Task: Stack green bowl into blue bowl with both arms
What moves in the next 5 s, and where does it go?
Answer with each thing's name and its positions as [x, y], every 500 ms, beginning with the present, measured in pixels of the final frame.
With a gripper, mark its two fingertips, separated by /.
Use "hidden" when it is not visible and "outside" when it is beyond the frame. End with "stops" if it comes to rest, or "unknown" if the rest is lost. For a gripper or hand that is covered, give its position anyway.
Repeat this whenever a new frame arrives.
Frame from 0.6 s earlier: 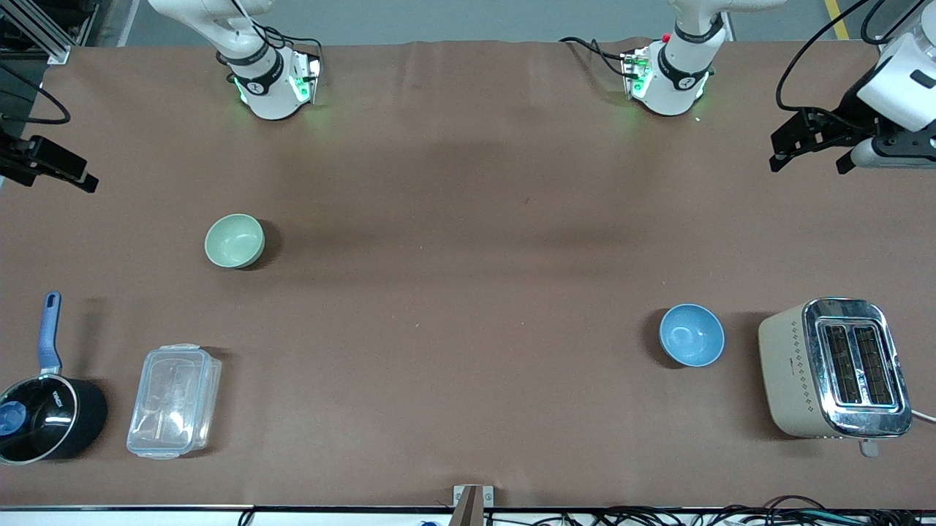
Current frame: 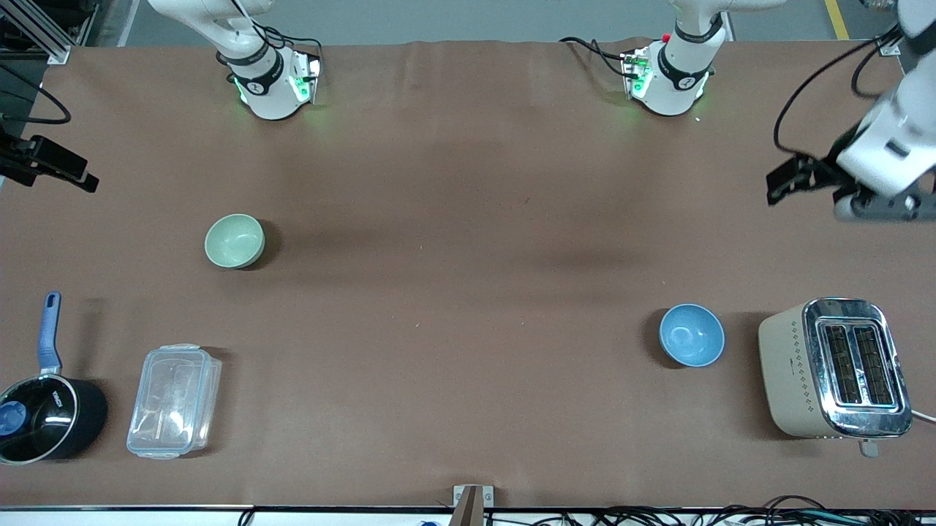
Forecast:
green bowl: [234, 241] [234, 241] [234, 241] [234, 241] [234, 241] [234, 248] [260, 251] [367, 248] [422, 258] [430, 267] [435, 264]
blue bowl: [690, 335] [690, 335] [689, 335] [680, 336] [568, 317] [448, 270] [436, 267] [436, 267] [436, 267] [436, 267] hidden
robot's left gripper: [772, 200]/[832, 200] [726, 301]/[772, 300] [692, 328]/[731, 328] [703, 334]/[711, 334] [596, 318]/[598, 318] [473, 266]/[475, 266] [455, 269]/[467, 267] [556, 301]/[604, 291] [724, 259]/[783, 259] [764, 209]/[826, 212] [778, 183]/[841, 186]
robot's right gripper: [38, 182]/[96, 187] [47, 198]/[99, 197] [135, 242]/[177, 241] [180, 246]/[218, 243] [201, 254]/[219, 252] [206, 255]/[209, 255] [231, 255]/[233, 255] [342, 247]/[344, 247] [397, 256]/[399, 257] [403, 265]/[405, 266] [408, 262]/[410, 262]

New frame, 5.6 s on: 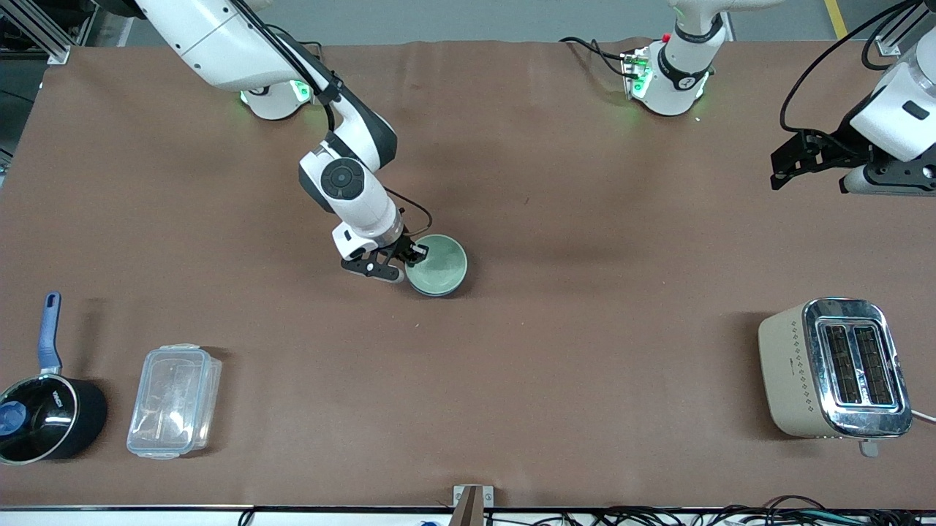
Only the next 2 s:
robot's right gripper: [409, 263]/[413, 263] [392, 259]/[419, 266] [259, 235]/[306, 249] [59, 174]/[117, 186] [22, 173]/[85, 180]

